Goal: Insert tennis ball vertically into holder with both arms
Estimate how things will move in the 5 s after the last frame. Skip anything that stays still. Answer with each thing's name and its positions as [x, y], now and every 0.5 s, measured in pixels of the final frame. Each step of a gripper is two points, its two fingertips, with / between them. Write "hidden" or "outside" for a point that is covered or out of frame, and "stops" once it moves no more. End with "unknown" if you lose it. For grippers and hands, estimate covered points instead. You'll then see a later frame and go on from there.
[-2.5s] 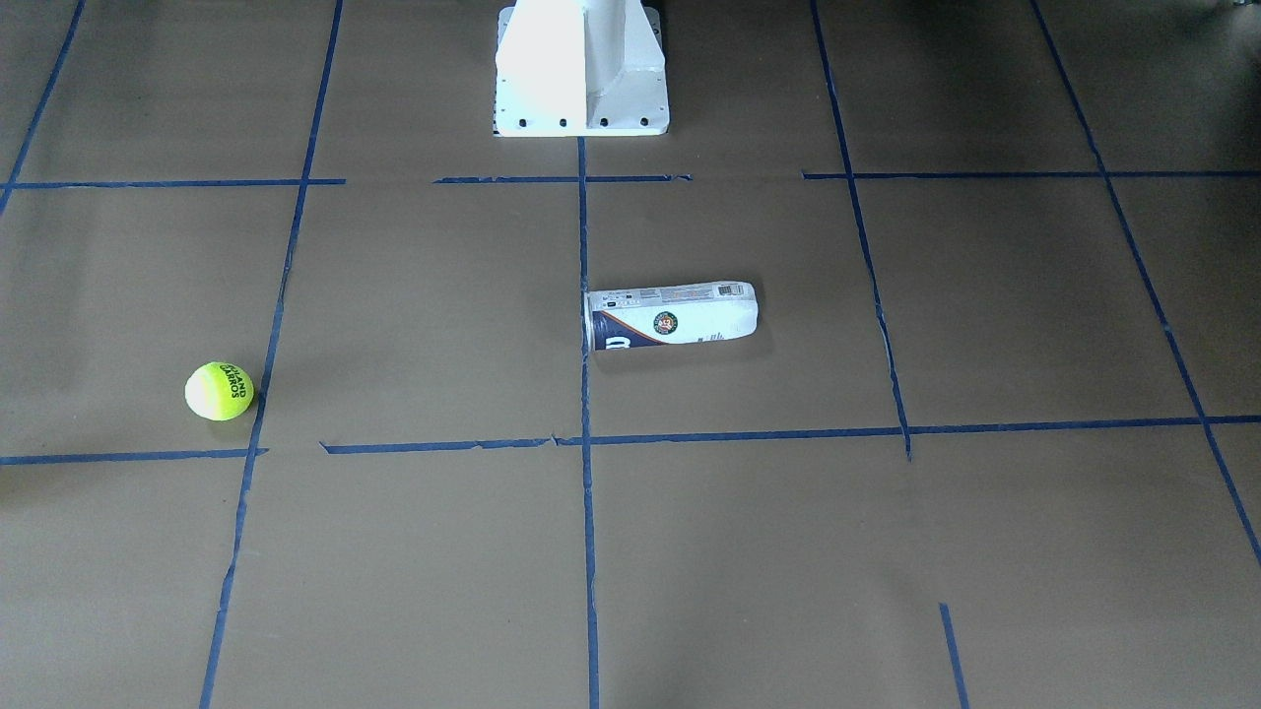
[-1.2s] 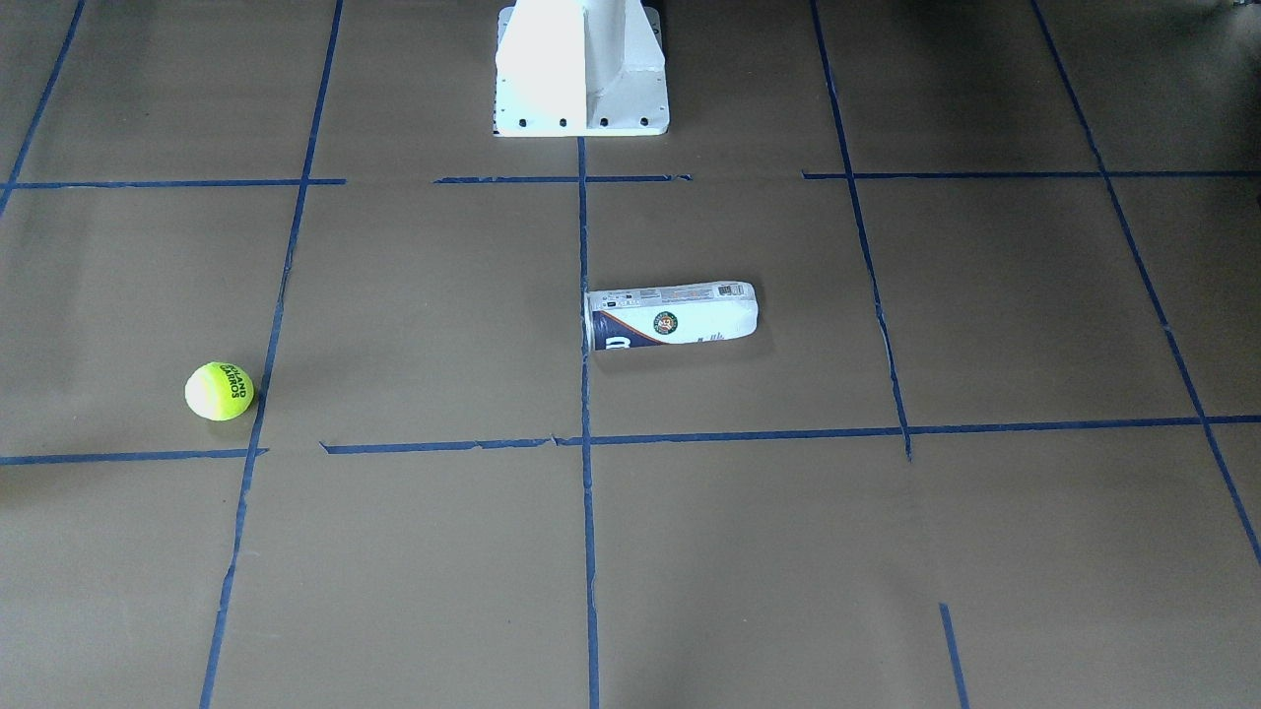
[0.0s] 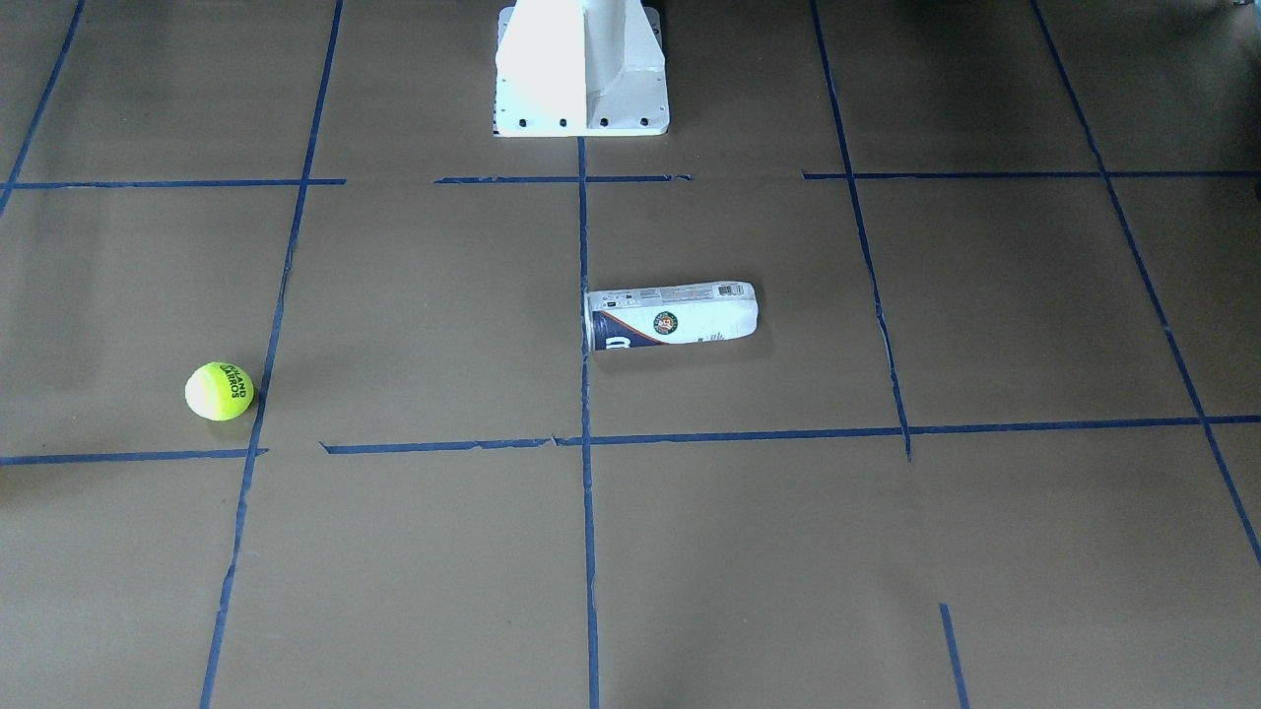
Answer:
robot's left gripper: outside/[1259, 193] outside outside outside [1240, 269]/[1163, 240] [1029, 322]/[970, 270] [839, 318]/[796, 257] [719, 306]/[688, 248] [672, 308]/[652, 250] [635, 318]/[628, 264] [617, 316]/[612, 265]

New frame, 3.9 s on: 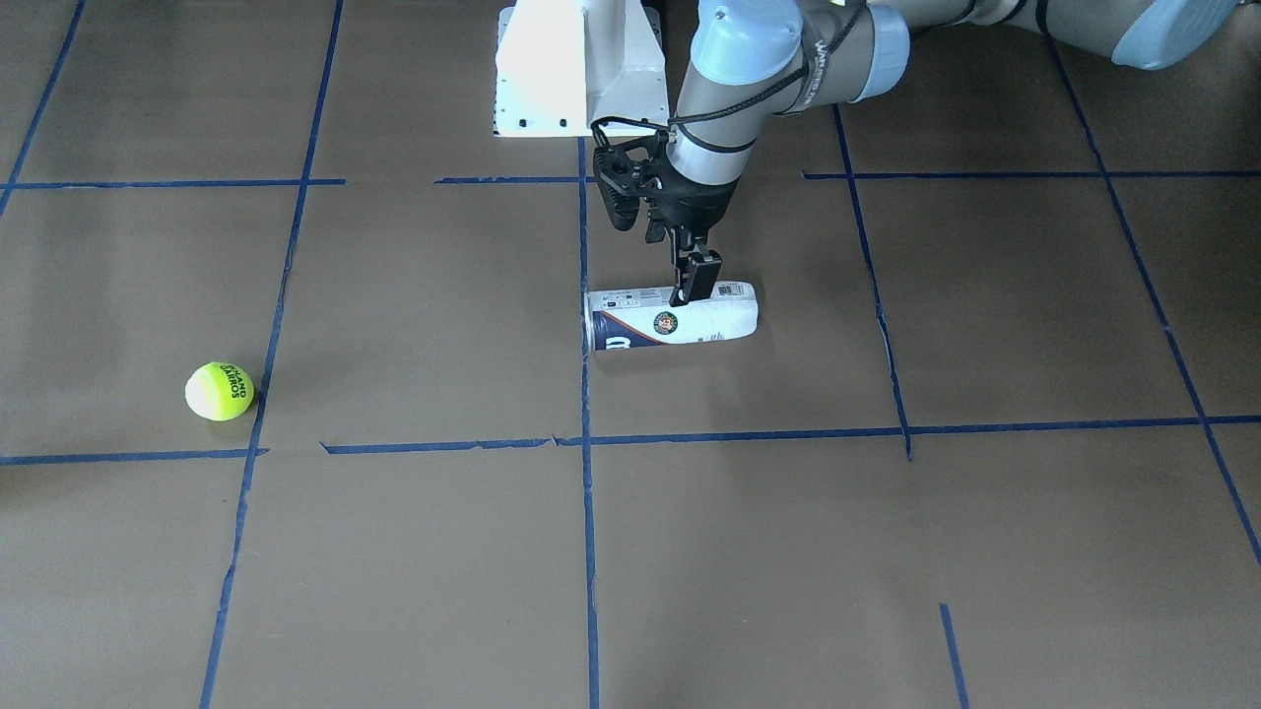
white tennis ball can: [672, 315] [672, 315] [672, 315] [672, 315] [672, 315] [672, 315] [672, 315] [672, 315] [658, 322] [606, 319] [539, 307]
robot's left gripper: [677, 305]/[654, 247] [642, 317]/[632, 262] [619, 316]/[615, 265] [606, 322]/[600, 271] [609, 329]/[603, 278] [619, 338]/[613, 288] [620, 347]/[614, 298] [620, 352]/[615, 305] [616, 355]/[613, 315] [565, 354]/[554, 316] [508, 331]/[477, 288]

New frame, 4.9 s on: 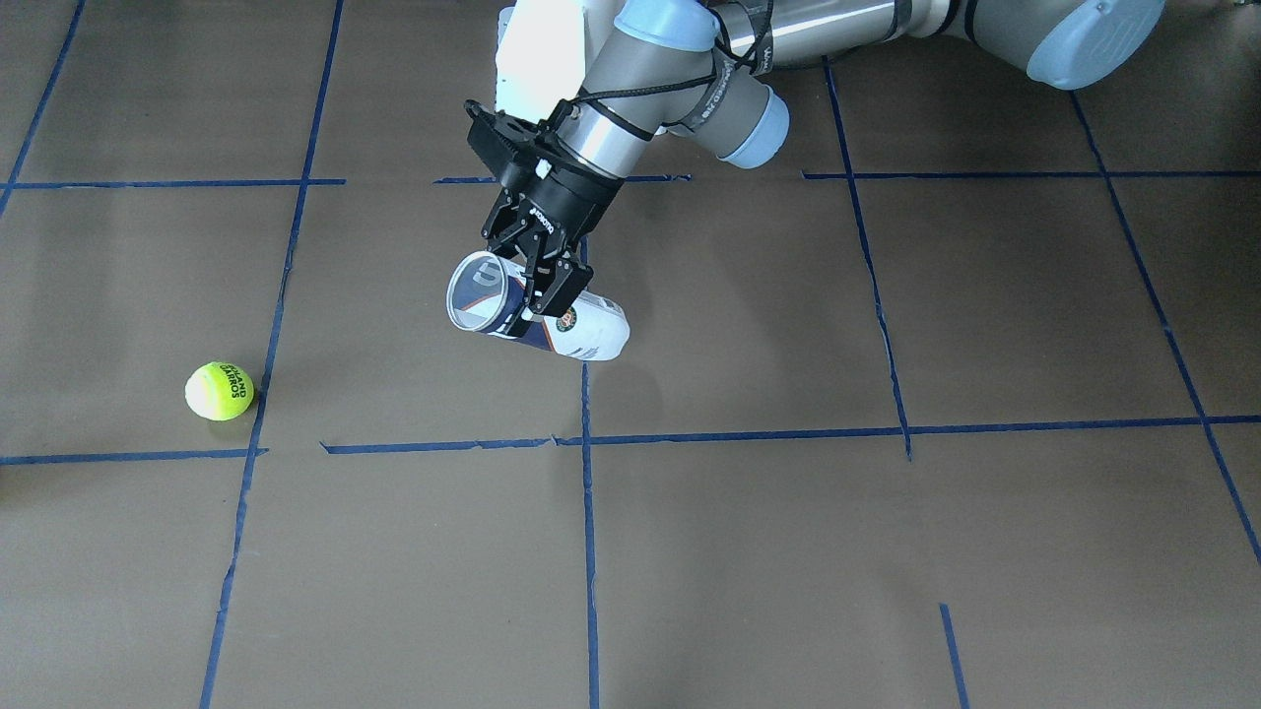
white tennis ball can: [538, 309] [546, 297] [553, 285] [561, 272] [564, 273] [567, 274] stops
yellow tennis ball: [219, 390] [219, 390] [219, 390] [219, 390] [219, 390] [219, 390] [219, 390] [221, 390] [225, 390] [260, 365] [329, 320]
robot's left gripper: [514, 338]/[486, 296] [519, 308]/[481, 260] [550, 299]/[513, 251] [566, 292]/[528, 248] [568, 286]/[529, 242] [578, 292]/[536, 247] stops
robot's right gripper: outside outside [58, 292]/outside [154, 310]/[72, 324] [202, 320]/[118, 337] [238, 334]/[154, 351] [253, 363]/[170, 379] [253, 385]/[172, 402] [264, 392]/[188, 411] [277, 381]/[224, 396] [374, 315]/[319, 327]

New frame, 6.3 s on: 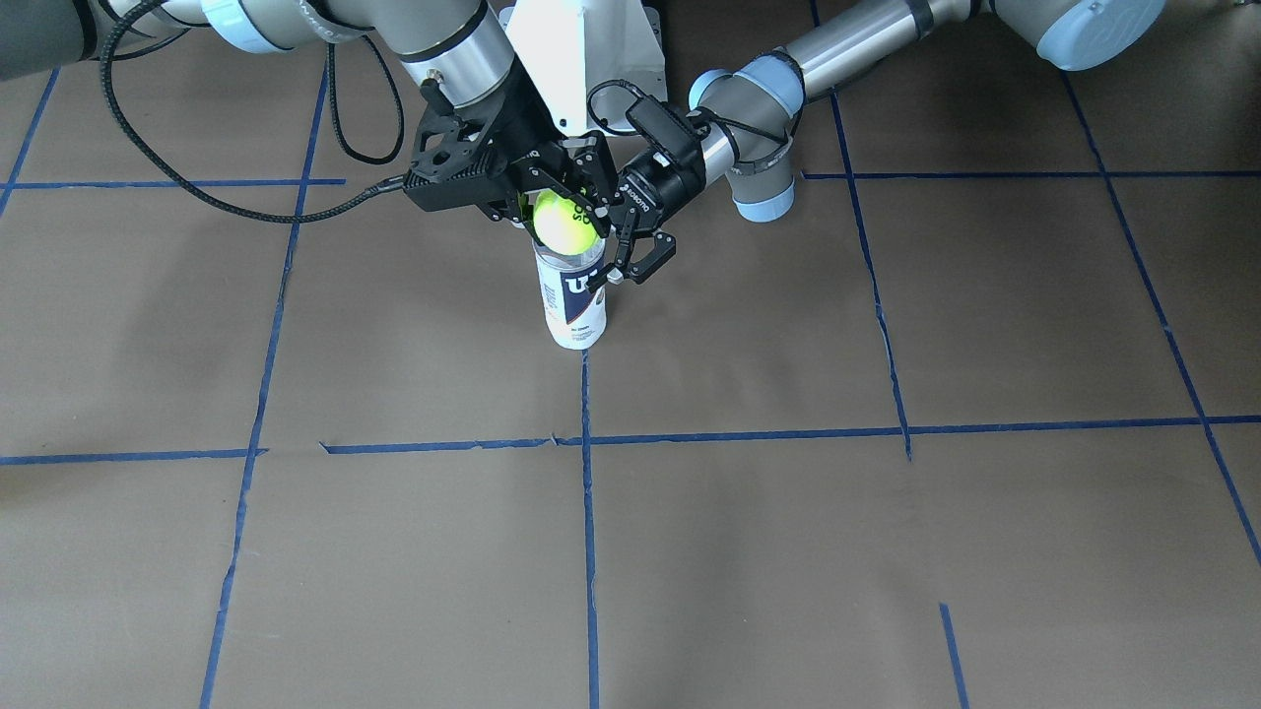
robot's right gripper: [606, 233]/[550, 241] [612, 231]/[553, 239] [613, 224]/[544, 234] [516, 261]/[447, 269] [259, 367]/[181, 376] [8, 472]/outside outside outside outside outside [137, 378]/[70, 392]

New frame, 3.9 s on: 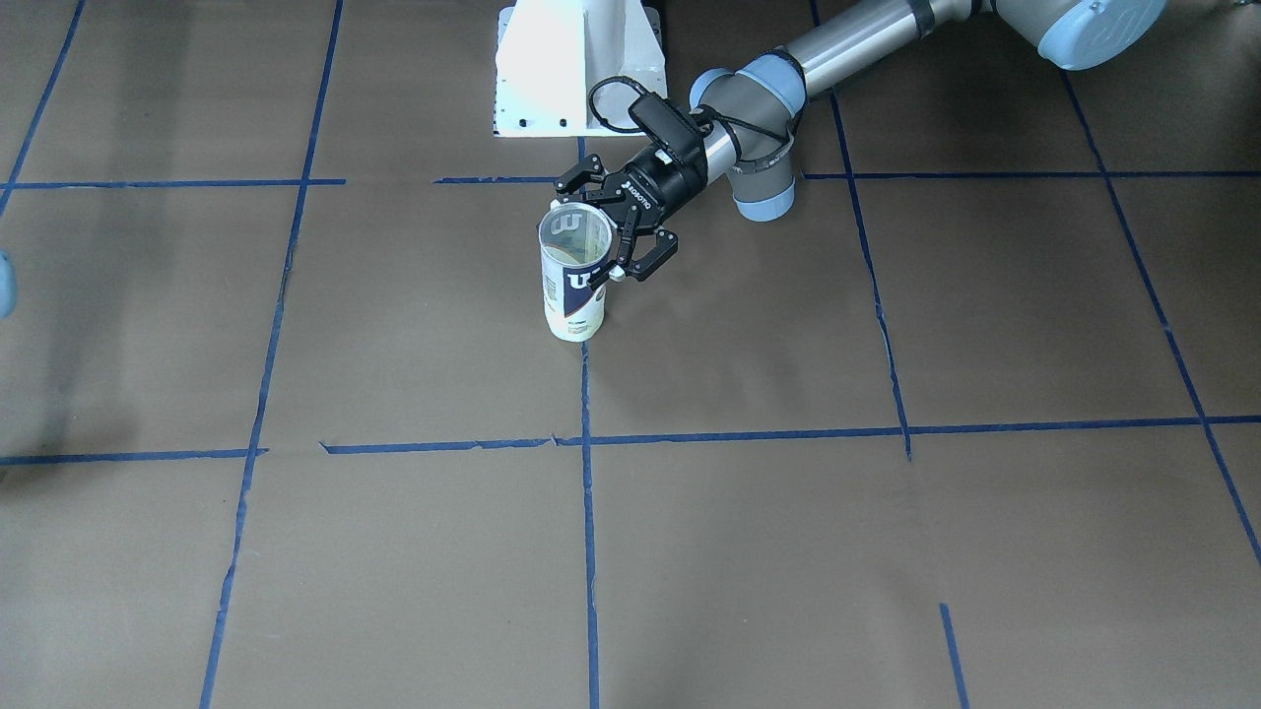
yellow tennis ball: hidden hidden [140, 343] [321, 265] [467, 214] [526, 210] [569, 215] [569, 247] [569, 272] stops
robot's left gripper: [586, 288]/[539, 238] [585, 288]/[539, 238] [585, 287]/[539, 237] [584, 287]/[538, 237] [584, 287]/[538, 237] [583, 286]/[537, 236] [583, 284]/[537, 235] [583, 284]/[537, 234] [575, 257]/[528, 201] [584, 225]/[529, 160] [683, 326]/[612, 267]
robot's right gripper: outside outside [86, 414]/[17, 430] [362, 262]/[304, 271] [569, 199]/[512, 207] [605, 207]/[550, 214] [613, 207]/[536, 216] [603, 212]/[524, 221] [504, 265]/[423, 271] [358, 323]/[272, 327] [282, 369]/[193, 369]

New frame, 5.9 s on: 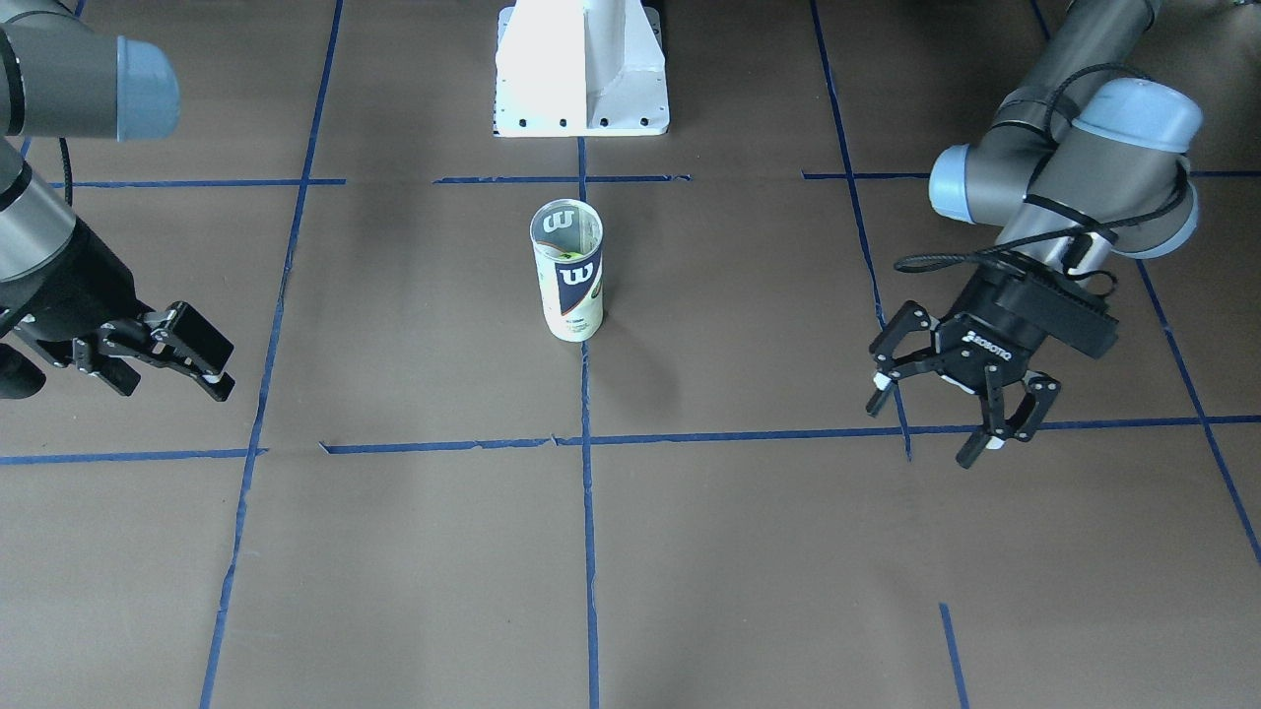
robot's left gripper: [959, 467]/[875, 421] [1110, 467]/[1024, 442] [1251, 417]/[1167, 403] outside outside outside/[1227, 234] outside/[1233, 222] outside/[1257, 226] outside outside outside
robot's right gripper: [222, 395]/[135, 391] [66, 458]/outside outside outside outside outside outside outside outside outside outside

